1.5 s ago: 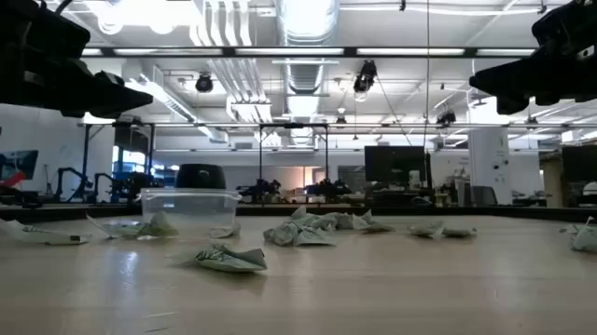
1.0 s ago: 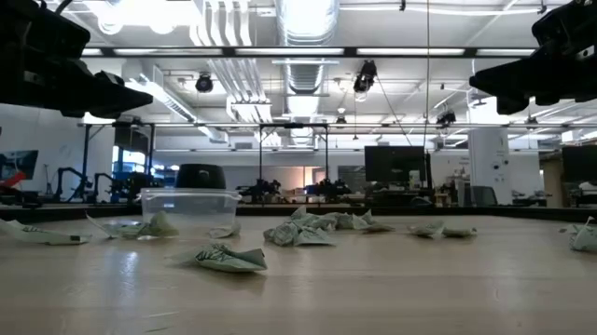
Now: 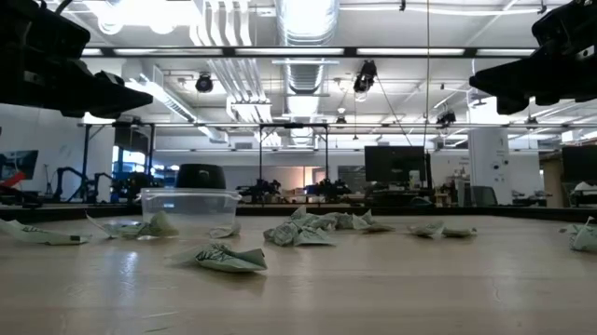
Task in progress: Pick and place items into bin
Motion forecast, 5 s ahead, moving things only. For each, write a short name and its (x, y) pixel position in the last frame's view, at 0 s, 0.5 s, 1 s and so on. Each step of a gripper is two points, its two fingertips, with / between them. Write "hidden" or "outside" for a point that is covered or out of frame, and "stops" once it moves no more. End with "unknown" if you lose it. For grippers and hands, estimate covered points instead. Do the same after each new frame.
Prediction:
robot's left gripper: (149, 113)/(140, 113) (149, 113)/(140, 113) (154, 85)/(147, 82) outside outside (126, 31)/(110, 2) (113, 120)/(106, 106) (36, 196)/(16, 197) (35, 219)/(14, 219) (44, 214)/(16, 214) (37, 239)/outside
robot's right gripper: (474, 79)/(470, 82) (473, 72)/(469, 78) (473, 22)/(470, 32) (466, 33)/(463, 42) outside/(461, 6) outside outside outside outside/(414, 9) outside/(410, 2) outside/(410, 0)

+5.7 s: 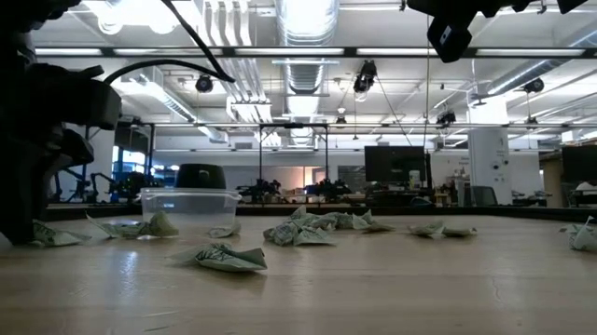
flattened green paper scrap: (49, 234) (96, 213) (143, 192) (189, 171) (181, 213) (177, 217) stops
crumpled green paper wad: (583, 236) (583, 236) (583, 236) (583, 236) (583, 236) (583, 236) (583, 236) (583, 236) (583, 236) (582, 227) (580, 213)
robot's left gripper: (19, 238)/(18, 238) (121, 149)/(120, 149) (161, 150)/(162, 150) (176, 170)/(177, 172) (181, 158)/(185, 161) (196, 95)/(199, 88) (194, 103)/(198, 96) (201, 95)/(205, 87) stops
robot's right gripper: outside/(408, 3) outside/(406, 6) (408, 1)/(405, 10) (413, 20)/(410, 30) (432, 32)/(428, 42) (484, 82)/(474, 92) (584, 127)/(538, 144) outside/(557, 206) outside/(574, 235) (586, 236)/(584, 236) (561, 146)/(561, 146)

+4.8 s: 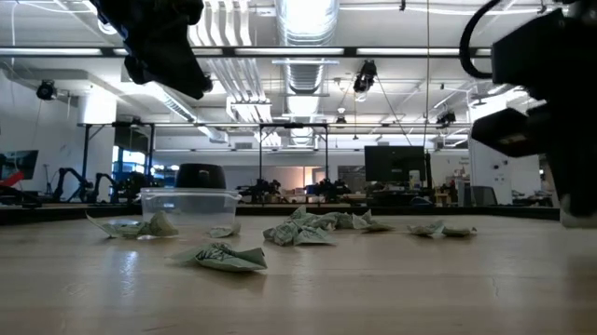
crumpled green paper scrap: (151, 226) (151, 226) (151, 226) (151, 226) (151, 226) (151, 226) (151, 226) (151, 226) (162, 213) (181, 159) (181, 151)
robot's left gripper: (200, 95)/(204, 87) (200, 95)/(204, 87) (208, 90)/(213, 81) (209, 89)/(214, 80) (192, 88)/(191, 73) (125, 136)/(110, 129) (151, 207)/(134, 212) (161, 221)/(151, 225) (162, 219)/(162, 219) (205, 128)/(205, 128) (183, 149)/(183, 149)
robot's right gripper: (576, 211)/(576, 211) outside outside outside outside (551, 9)/(539, 20) (529, 19)/(515, 32) (530, 22)/(516, 36) (527, 25)/(518, 34) (527, 28)/(519, 36) (515, 29)/(509, 36)

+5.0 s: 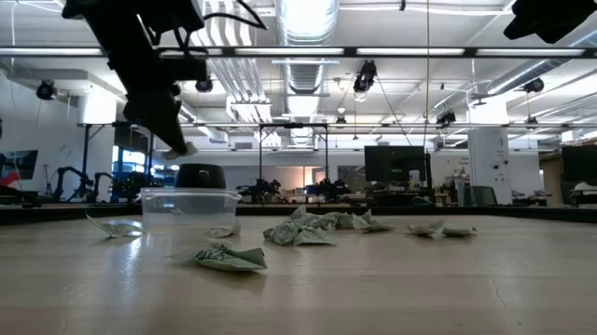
crumpled green paper scrap: (181, 151) (182, 207) (183, 212) stops
small green paper scrap: (456, 232) (456, 232) (456, 232) (456, 232) (456, 232) (452, 220) (449, 208) (445, 196) hidden hidden hidden
robot's left gripper: (183, 149)/(183, 149) (186, 154)/(187, 158) (210, 97)/(212, 94) (206, 51)/(207, 41) (204, 48)/(204, 36) (207, 48)/(208, 36) (207, 51)/(208, 39) (208, 51)/(208, 39) (213, 47)/(214, 36) (218, 43)/(220, 32) (223, 37)/(224, 26)
robot's right gripper: (515, 29)/(509, 36) (512, 41)/(504, 49) (502, 122)/(484, 126) (485, 182)/(457, 182) (484, 222)/(446, 218) (482, 237)/(449, 231) (465, 234)/(454, 232) (457, 202)/(457, 202) (585, 57)/(585, 57) outside outside

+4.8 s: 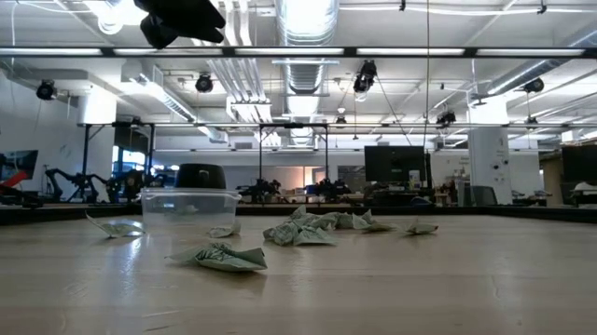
curled green paper scrap: (116, 227) (116, 227) (116, 227) (116, 227) (116, 227) (117, 227) (118, 227) (117, 227) (117, 226) (152, 192) (188, 157)
robot's left gripper: (221, 39)/(223, 27) (223, 38)/(224, 27) (180, 66)/(173, 53) (116, 149)/(118, 142) (101, 202)/(110, 199) (110, 212)/(124, 208) (115, 231)/(135, 227) (108, 234)/(125, 233) (114, 231)/(116, 231) (175, 171)/(175, 171) (211, 140)/(211, 140)
robot's right gripper: outside outside outside (569, 77)/(547, 92) (473, 35)/(463, 47) (462, 22)/(449, 40) (461, 28)/(448, 45) (459, 28)/(447, 42) (453, 30)/(444, 41) (451, 29)/(443, 38) (446, 28)/(440, 35)

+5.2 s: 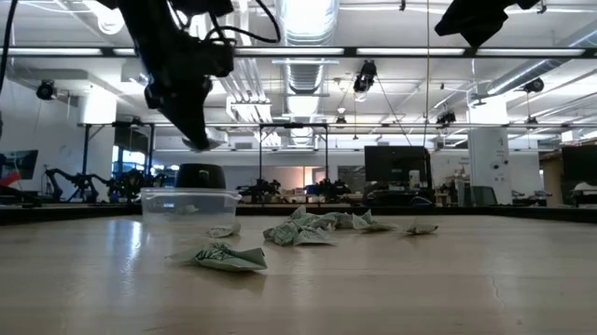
curled green paper scrap: (202, 143) (204, 170) (205, 196) (206, 217) stops
small green paper scrap: (419, 228) (419, 228) (419, 228) (419, 228) (419, 228) (419, 228) (419, 228) (419, 228) (419, 216) (410, 166) hidden
robot's left gripper: (201, 145)/(202, 145) (201, 151)/(201, 152) (199, 158)/(200, 159) (197, 154)/(199, 154) (194, 112)/(196, 107) (175, 73)/(174, 63) (175, 71)/(174, 61) (178, 71)/(177, 62) (177, 72)/(177, 63) (180, 73)/(179, 64) (186, 81)/(186, 73)
robot's right gripper: (444, 24)/(438, 32) (440, 19)/(435, 26) (439, 19)/(435, 26) (442, 33)/(437, 39) (443, 127)/(428, 131) (431, 186)/(409, 183) (436, 235)/(418, 228) (427, 233)/(418, 229) (422, 230)/(422, 230) (417, 139)/(417, 139) outside

